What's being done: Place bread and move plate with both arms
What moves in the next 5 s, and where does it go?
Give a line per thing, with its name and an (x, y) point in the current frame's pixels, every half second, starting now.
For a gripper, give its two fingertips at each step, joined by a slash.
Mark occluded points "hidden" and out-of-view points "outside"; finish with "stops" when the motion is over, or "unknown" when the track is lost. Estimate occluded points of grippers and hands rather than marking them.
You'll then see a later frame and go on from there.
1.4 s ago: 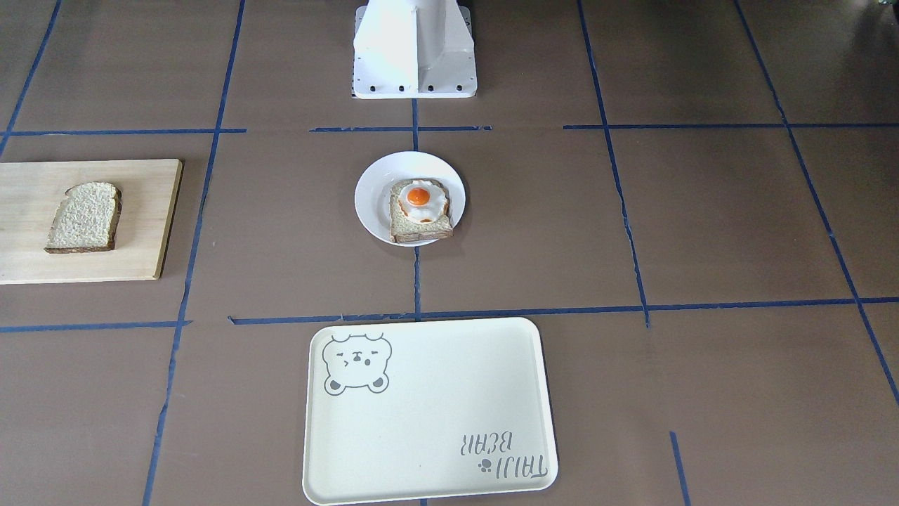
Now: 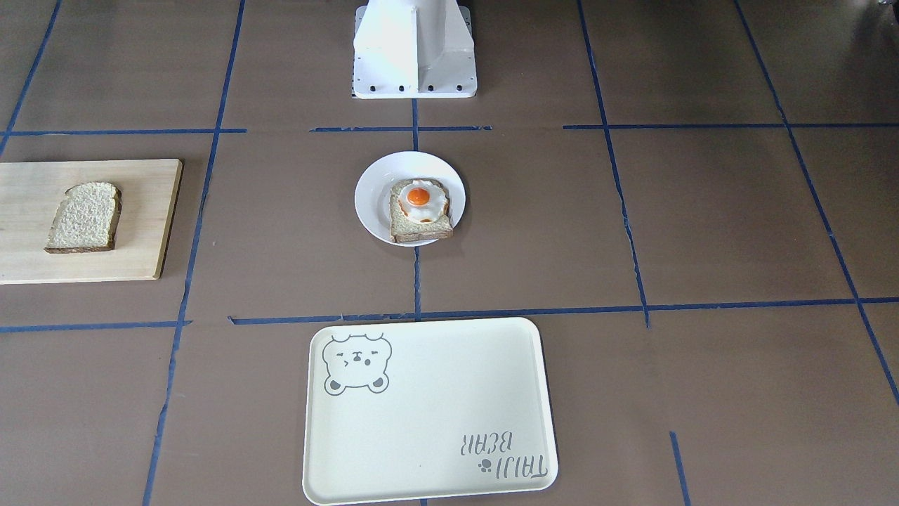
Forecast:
robot's right gripper: outside outside (47, 210)/(0, 212) (71, 212)/(24, 214) (79, 215)/(34, 216) (76, 220)/(52, 221) (68, 220)/(57, 220) (63, 217)/(59, 217) (64, 214)/(62, 214) (66, 210)/(65, 210) (65, 205)/(64, 206)

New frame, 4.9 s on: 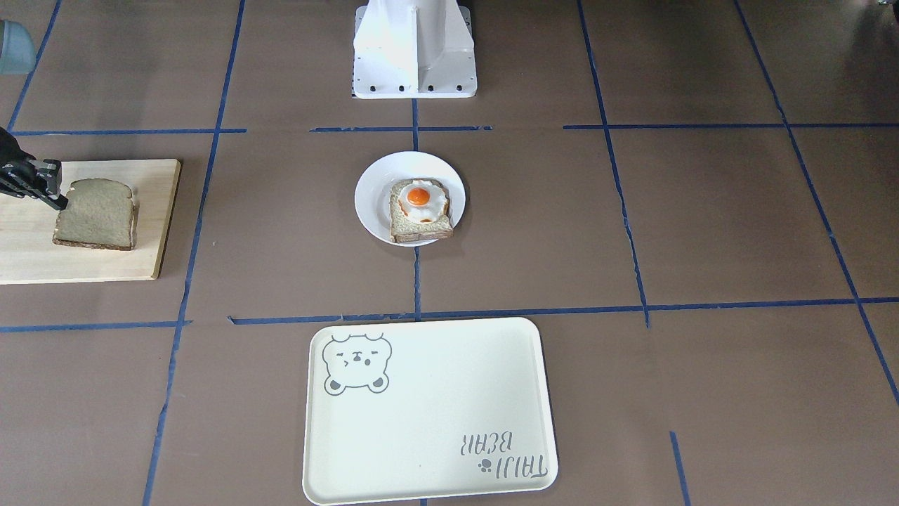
plain bread slice: (97, 214) (112, 217) (127, 220) (192, 213) (307, 194) (421, 176) (426, 182) (425, 192) (418, 202) stops
robot's right gripper: (67, 207)/(66, 207) (51, 200)/(50, 200) (67, 198)/(66, 199) (186, 186)/(185, 187) (324, 164)/(324, 164) (401, 149)/(400, 150) (411, 160)/(410, 160) (399, 178)/(398, 178) (391, 191)/(391, 192) (401, 186)/(376, 194) (346, 205)/(297, 214)

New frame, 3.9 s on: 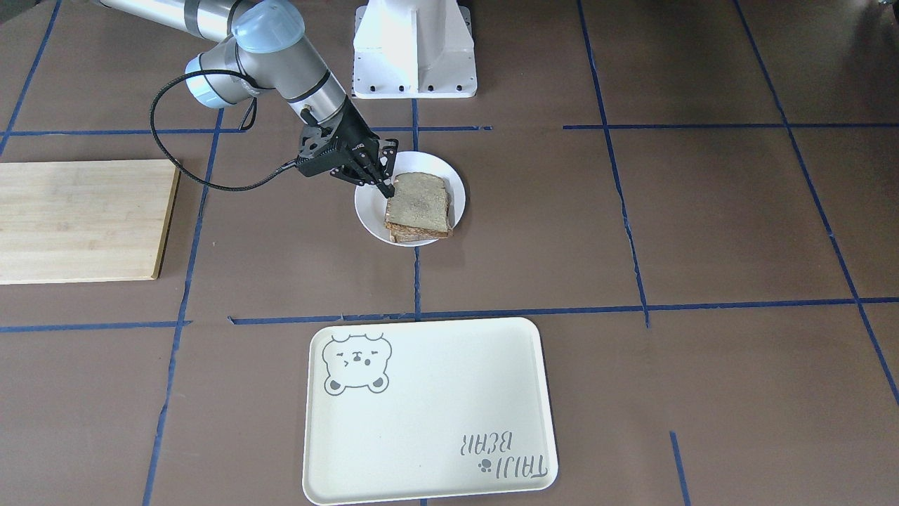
robot's left gripper: outside outside outside (861, 248)/(818, 246) (720, 253)/(688, 252) (590, 238)/(565, 237) (525, 215)/(509, 213) (485, 195)/(471, 193) (467, 189)/(453, 187) (457, 188)/(445, 187) (452, 186)/(440, 184)
robot's right gripper: (392, 191)/(391, 191) (399, 187)/(382, 193) (366, 199)/(320, 209) (258, 222)/(198, 229) (120, 233)/(49, 245) (36, 219)/outside (7, 214)/outside stops

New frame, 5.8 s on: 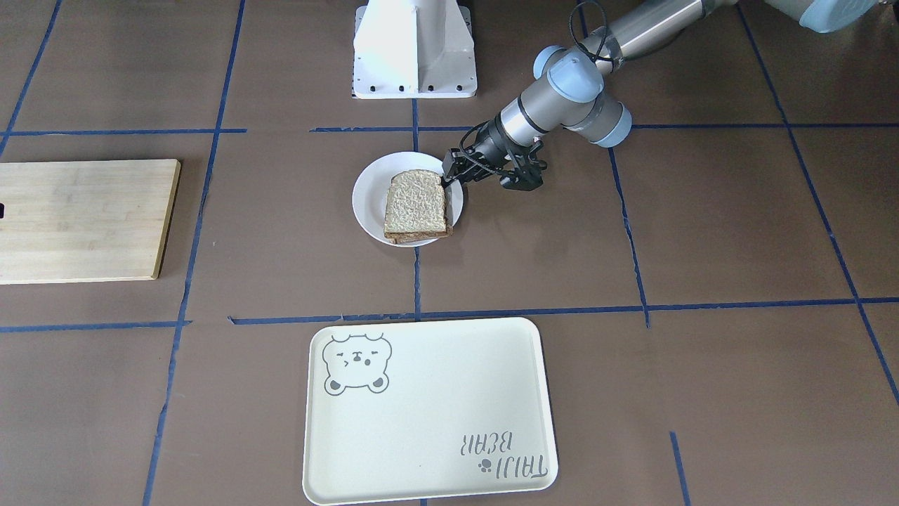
plain bread slice: (416, 202) (406, 215) (397, 230) (409, 286) (420, 343) (430, 377) (439, 393) (447, 408) stops
white round plate: (407, 200) (403, 206) (399, 215) (403, 269) (407, 322) (415, 356) (426, 373) (437, 389) stops
bread slice with fried egg: (421, 209) (416, 217) (411, 228) (420, 280) (430, 333) (439, 366) (448, 384) (457, 401) stops
robot's left gripper: (446, 188)/(438, 187) (441, 185)/(437, 184) (434, 192)/(433, 192) (430, 232)/(430, 232) (434, 292)/(434, 293) (443, 339)/(442, 340) (448, 348)/(447, 350) (489, 334)/(476, 350) (586, 300)/(561, 320) (750, 256)/(701, 265) outside/(853, 219)
robot's right gripper: (0, 215)/outside outside outside outside outside outside outside outside outside outside outside

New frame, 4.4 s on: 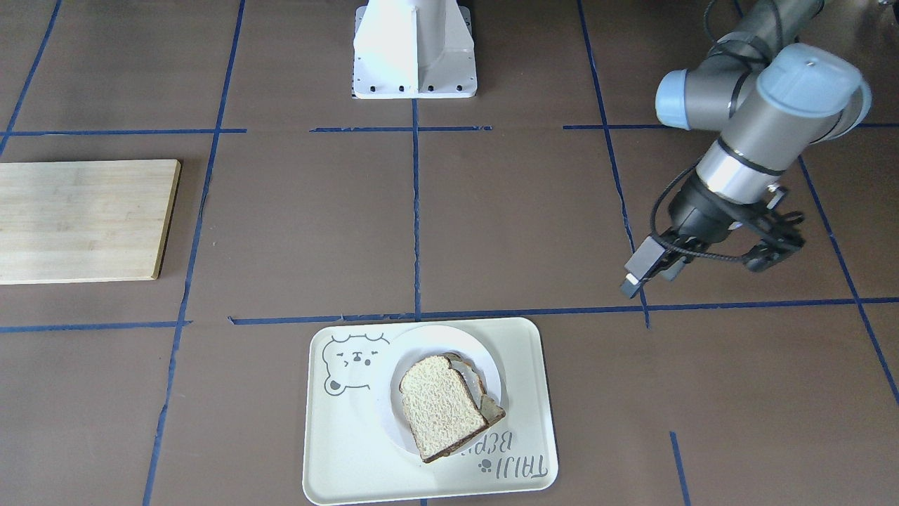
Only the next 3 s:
robot's left gripper: (729, 261)/(683, 272) outside/(837, 225) outside outside outside stops

